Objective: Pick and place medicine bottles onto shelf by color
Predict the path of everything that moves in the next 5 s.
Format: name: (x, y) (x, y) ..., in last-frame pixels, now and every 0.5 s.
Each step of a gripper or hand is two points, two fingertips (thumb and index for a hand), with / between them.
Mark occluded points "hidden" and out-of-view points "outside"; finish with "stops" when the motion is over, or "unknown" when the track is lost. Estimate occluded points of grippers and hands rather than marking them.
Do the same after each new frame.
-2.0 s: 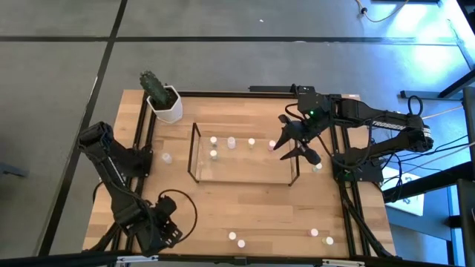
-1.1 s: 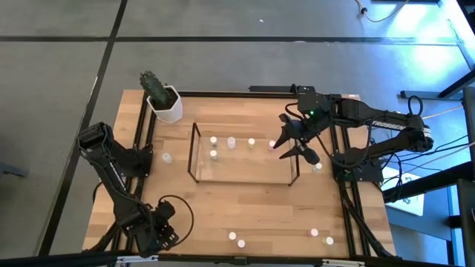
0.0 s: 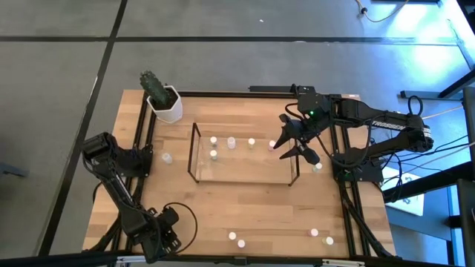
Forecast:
white medicine bottle: hidden hidden hidden (182, 229) (193, 214) hidden hidden hidden hidden hidden hidden
robot's left gripper: (167, 229)/(173, 237) (165, 230)/(171, 237) (165, 232)/(169, 237) (178, 229)/(182, 234) (190, 204)/(194, 210) (213, 163)/(216, 169) (225, 141)/(227, 147) (228, 144)/(229, 150) (230, 152)/(230, 158) stops
robot's right gripper: (279, 158)/(274, 149) (279, 158)/(274, 149) (279, 158)/(274, 149) (279, 158)/(274, 149) (276, 153)/(272, 143) (277, 151)/(273, 140) (274, 142)/(273, 132) (273, 137)/(273, 127) stops

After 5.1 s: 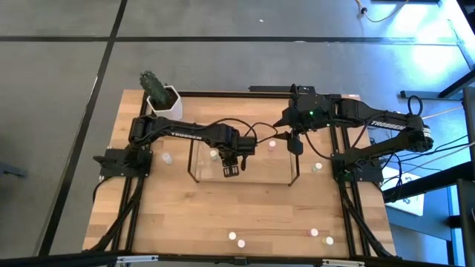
robot's left gripper: (230, 155)/(230, 161) (230, 153)/(231, 159) (230, 153)/(231, 159) (230, 155)/(231, 160) (230, 153)/(231, 161) (230, 150)/(232, 160) (229, 141)/(232, 152) (224, 137)/(228, 148) (211, 131)/(217, 142) (205, 144)/(213, 156) (201, 155)/(209, 167)
robot's right gripper: (273, 137)/(273, 127) (273, 137)/(273, 127) (273, 137)/(273, 127) (273, 137)/(273, 127) (273, 137)/(273, 127) (273, 137)/(273, 127) (273, 137)/(273, 127) (273, 137)/(273, 127) (273, 137)/(273, 127) (272, 136)/(272, 126) (273, 157)/(271, 147)

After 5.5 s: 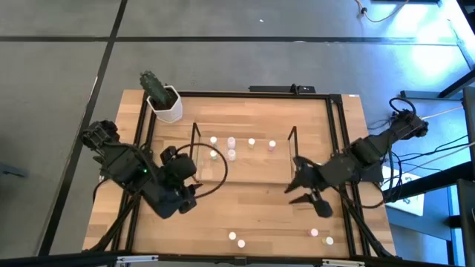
robot's right gripper: (289, 203)/(285, 193) (293, 213)/(289, 202) (301, 224)/(296, 210) (301, 234)/(299, 220) (313, 242)/(310, 228) (318, 241)/(314, 227) (317, 237)/(313, 224) (317, 239)/(313, 226) (314, 240)/(310, 226) stops

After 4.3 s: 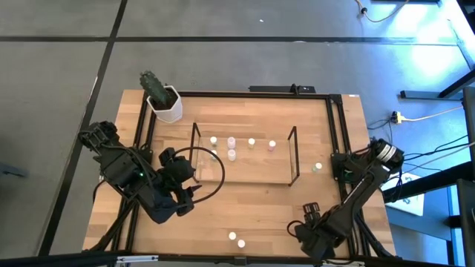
robot's left gripper: (195, 171)/(201, 186) (195, 171)/(201, 185) (195, 171)/(201, 185) (195, 171)/(201, 185) (196, 171)/(201, 186) (196, 171)/(201, 185) (200, 161)/(207, 175) (204, 148)/(212, 161) (204, 144)/(213, 157) stops
robot's right gripper: (314, 239)/(310, 226) (313, 238)/(310, 225) (313, 236)/(311, 228) (310, 236)/(310, 229) (302, 231)/(303, 224) (283, 198)/(285, 191) (272, 161)/(273, 155) (272, 163)/(272, 158) (272, 166)/(272, 160) (271, 163)/(271, 158) (271, 162)/(270, 156)

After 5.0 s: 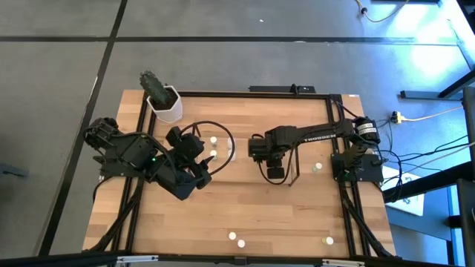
robot's left gripper: (204, 143)/(213, 156) (204, 143)/(213, 156) (204, 143)/(213, 156) (204, 147)/(212, 160) (200, 165)/(205, 179) (210, 206)/(208, 222) (223, 219)/(217, 234) (229, 220)/(224, 234) (233, 228)/(226, 242) stops
robot's right gripper: (271, 162)/(270, 156) (271, 162)/(270, 153) (272, 163)/(271, 153) (272, 159)/(271, 149) (266, 166)/(265, 154) (270, 187)/(267, 174) (282, 211)/(278, 197) stops

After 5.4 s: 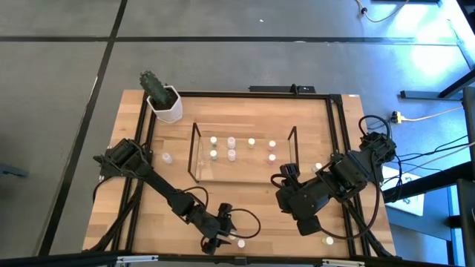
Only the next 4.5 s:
yellow medicine bottle: (232, 236) (232, 236) (232, 235) (232, 235) (233, 235) (233, 234) (232, 234) (233, 233) (235, 223) (240, 198)
hand on the right: outside outside (69, 179)/(71, 186) (77, 149)/(77, 158) (84, 94)/(82, 101) outside outside outside outside outside
robot's left gripper: (235, 230)/(231, 243) (237, 228)/(233, 241) (235, 230)/(230, 243) (235, 230)/(231, 243) (236, 230)/(232, 241) (236, 230)/(233, 239) (235, 232)/(233, 238) (235, 232)/(233, 238) (235, 224)/(234, 230) (243, 197)/(243, 204)

